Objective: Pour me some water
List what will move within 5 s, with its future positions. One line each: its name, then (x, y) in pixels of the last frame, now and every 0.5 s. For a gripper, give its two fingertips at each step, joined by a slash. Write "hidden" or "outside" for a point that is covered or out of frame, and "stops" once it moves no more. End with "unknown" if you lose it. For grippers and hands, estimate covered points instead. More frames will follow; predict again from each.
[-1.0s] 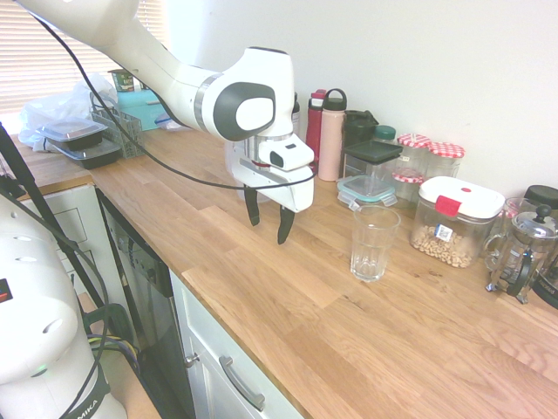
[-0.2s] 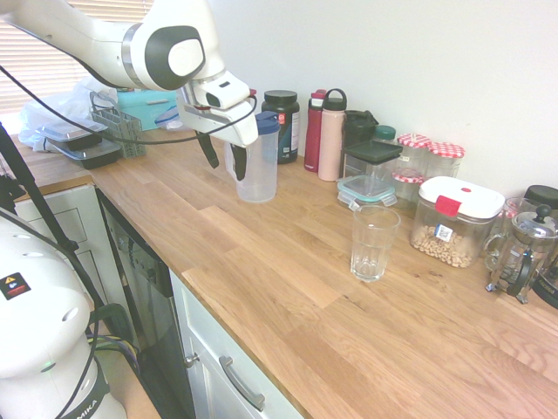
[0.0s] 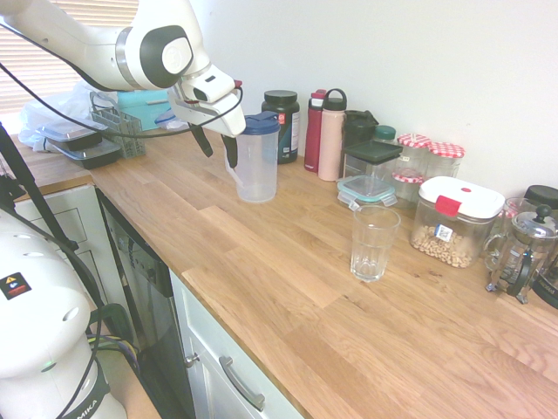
clear pitcher with blue lid: (255, 157) (255, 157) (255, 157) (255, 156) (259, 149) (259, 151) (257, 173) (314, 209) (395, 248) (413, 232) (430, 230)
gripper: (234, 162)/(211, 152) (244, 155)/(223, 146) (245, 154)/(230, 149) (241, 151)/(233, 149) (239, 144)/(238, 144) (239, 141)/(237, 140) (236, 162)/(233, 161) (303, 224)/(299, 223) (403, 230)/(398, 230) (430, 193)/(426, 194) (437, 183)/(432, 184)

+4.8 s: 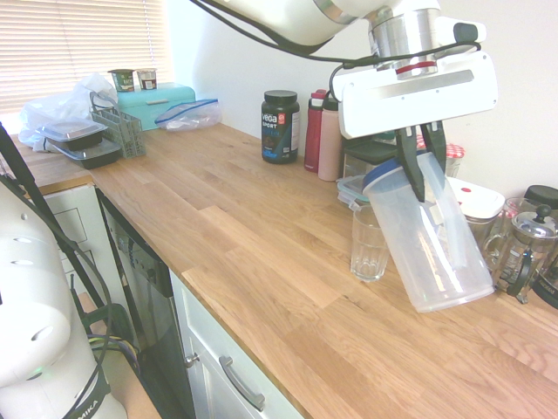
clear pitcher with blue lid: (425, 232) (437, 228) (442, 227) (437, 230) (435, 235) (438, 240) (393, 219) (306, 176) (260, 155) (250, 152) (251, 152)
gripper: (428, 187)/(423, 188) (441, 178)/(436, 179) (437, 174)/(433, 176) (440, 177)/(435, 178) (442, 215)/(437, 215) (451, 235)/(446, 234) (360, 189)/(355, 188) (266, 163)/(263, 163) (226, 141)/(224, 141) (221, 135)/(220, 134) (228, 143)/(227, 142)

